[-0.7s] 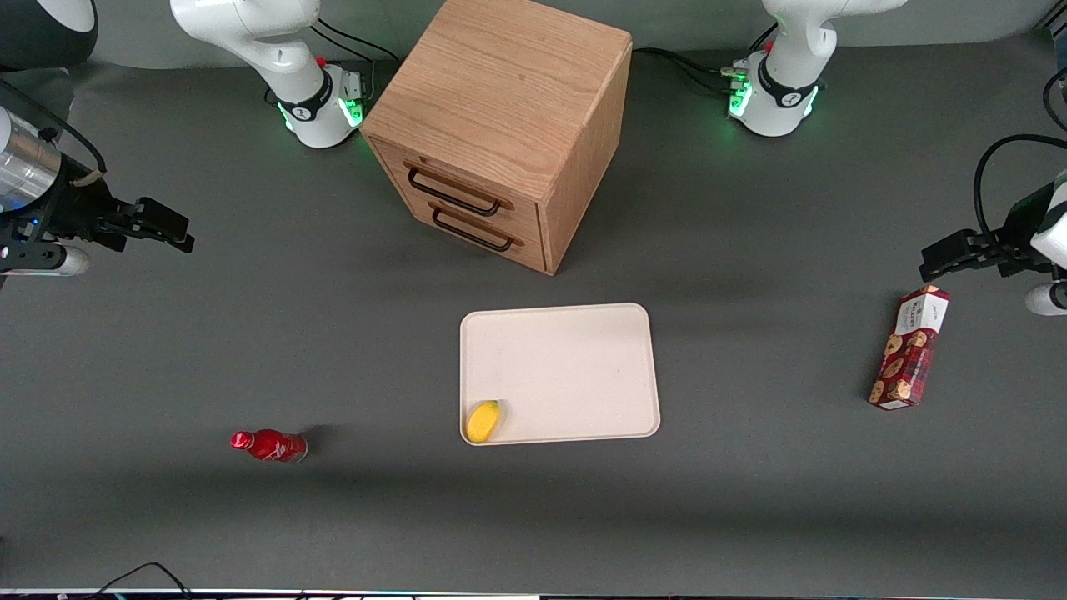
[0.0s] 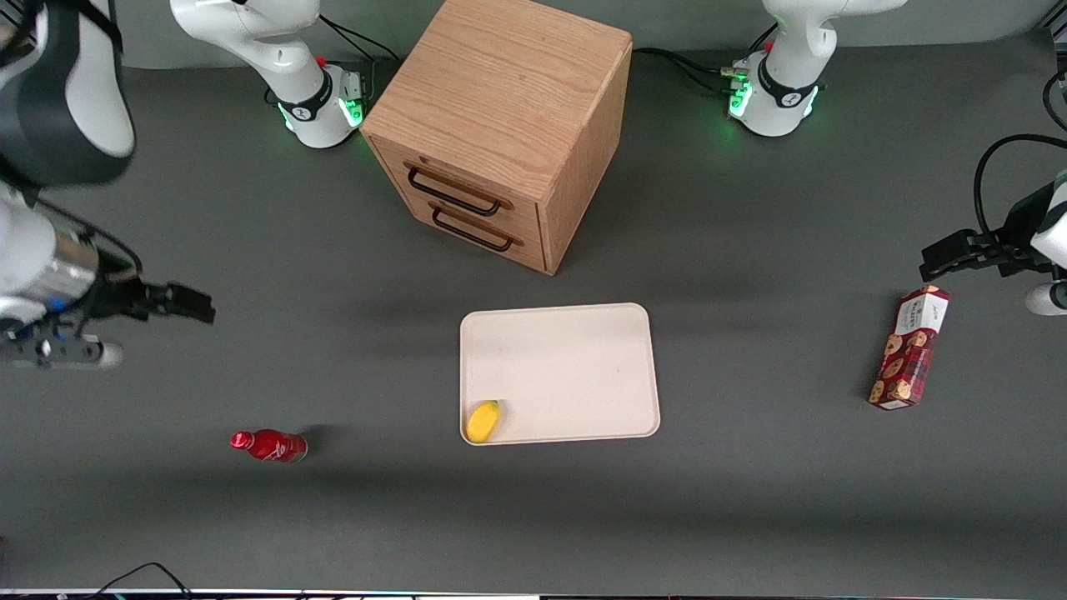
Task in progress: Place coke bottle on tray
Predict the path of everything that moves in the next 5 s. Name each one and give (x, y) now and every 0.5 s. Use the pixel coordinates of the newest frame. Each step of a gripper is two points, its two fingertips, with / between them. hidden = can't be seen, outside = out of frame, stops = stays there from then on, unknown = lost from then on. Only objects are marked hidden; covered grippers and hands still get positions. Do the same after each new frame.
red coke bottle: (272, 445) (272, 445) (272, 445) (272, 445) (272, 445) (239, 409) (289, 341) (406, 315) (466, 335) (477, 352) (477, 352)
gripper: (152, 315)/(211, 317) (187, 427)/(241, 431) (210, 450)/(260, 455) (225, 443)/(273, 448) (245, 445)/(266, 447) (205, 427)/(226, 429) (229, 323)/(253, 327) (382, 290)/(404, 296) (455, 326)/(474, 332) (457, 344)/(476, 350) (458, 345)/(481, 351)

